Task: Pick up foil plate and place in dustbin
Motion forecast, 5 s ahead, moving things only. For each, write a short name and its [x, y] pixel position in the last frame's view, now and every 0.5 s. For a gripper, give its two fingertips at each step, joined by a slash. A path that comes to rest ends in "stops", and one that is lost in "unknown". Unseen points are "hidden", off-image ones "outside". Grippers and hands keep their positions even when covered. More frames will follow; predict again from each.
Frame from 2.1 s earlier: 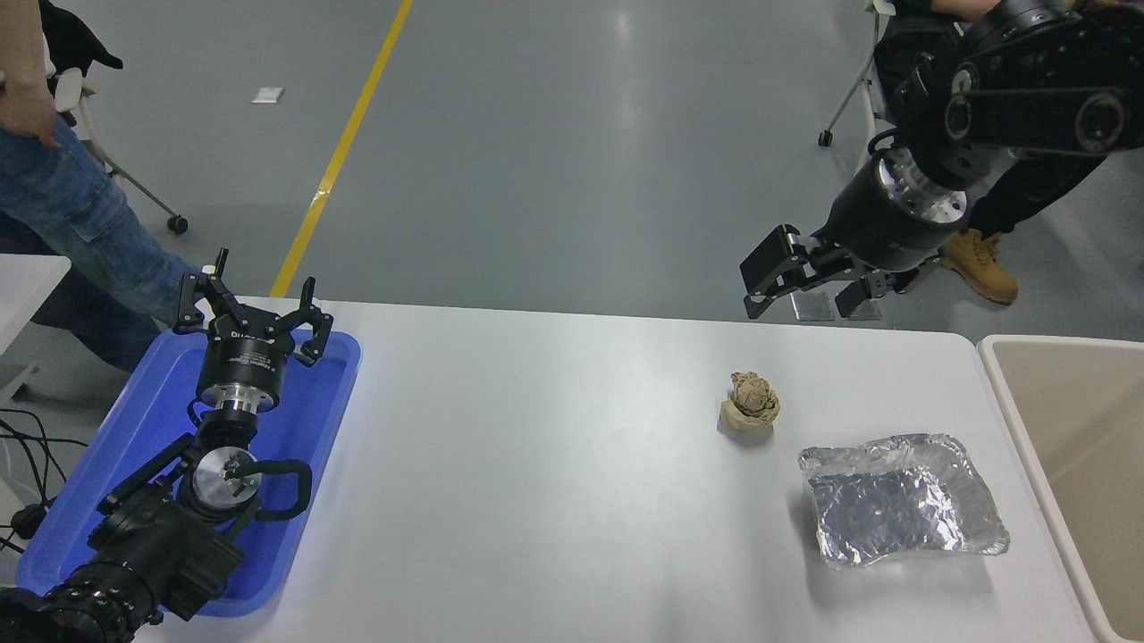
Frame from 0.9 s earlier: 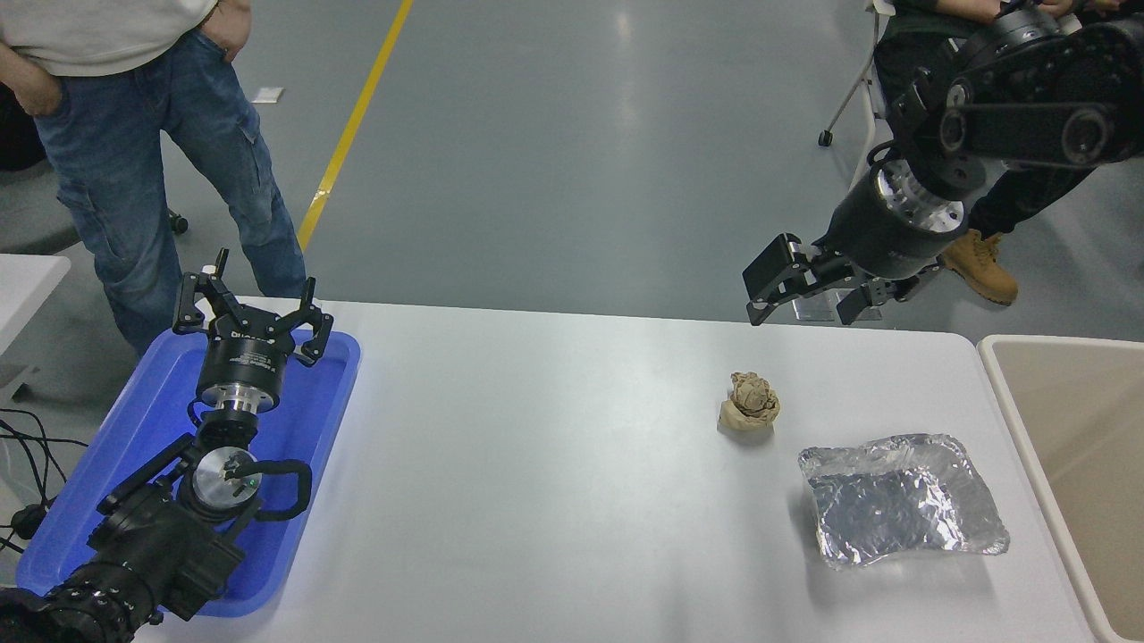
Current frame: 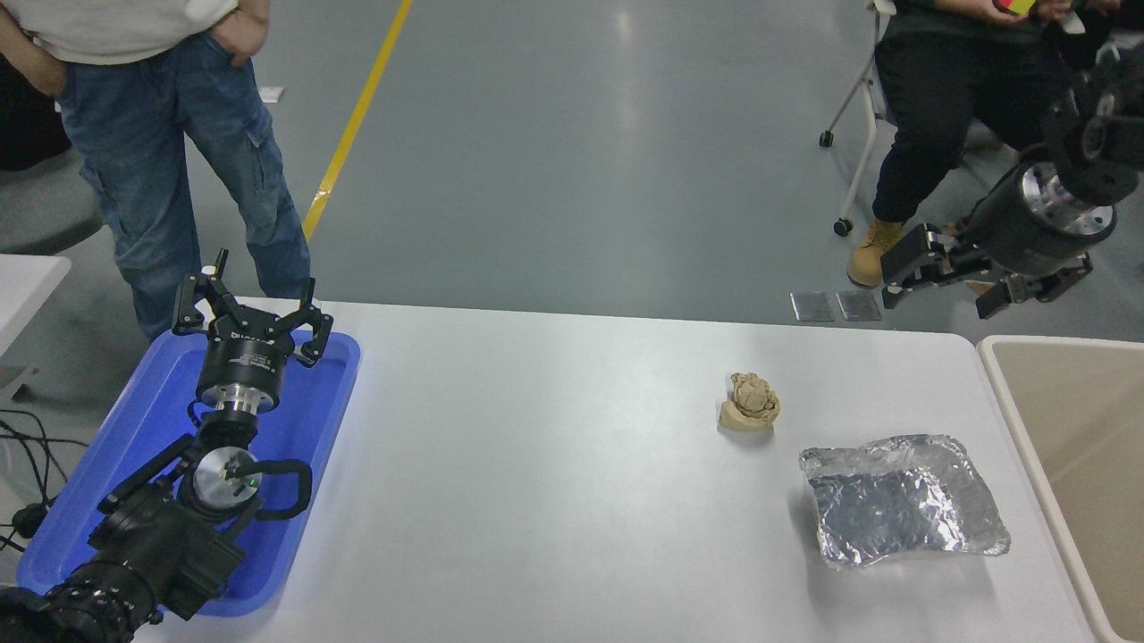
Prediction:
silver foil plate: [901, 500] [901, 500] [901, 500] [901, 500] [901, 500] [901, 500] [905, 503] [914, 485] [915, 436] [892, 356] [877, 311]
robot's right gripper: [868, 325]/[953, 335] [932, 401]/[1015, 406] [936, 467]/[1013, 462] [944, 508]/[1017, 500] [941, 523]/[1007, 513] [945, 531]/[983, 524] [966, 532]/[966, 532] [971, 512]/[971, 512] [987, 436]/[987, 436] [969, 360]/[969, 360] [946, 307]/[946, 307]

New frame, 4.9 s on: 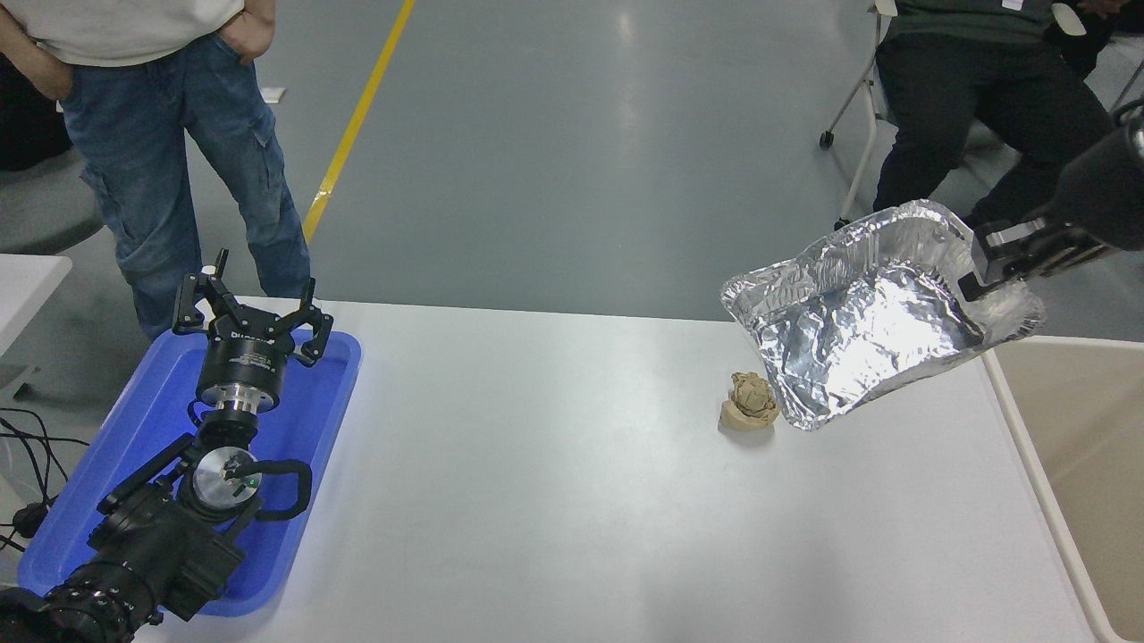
silver foil plate: [876, 314] [900, 282] [989, 238] [1071, 273] [1109, 337] [1137, 421] [1140, 457] hidden hidden hidden hidden
robot's right gripper: [948, 309]/[948, 309] [975, 275]/[975, 275] [1084, 271]/[1084, 271] outside outside outside outside outside [1138, 322]/outside [934, 181]/[1015, 190] [761, 207]/[837, 200]

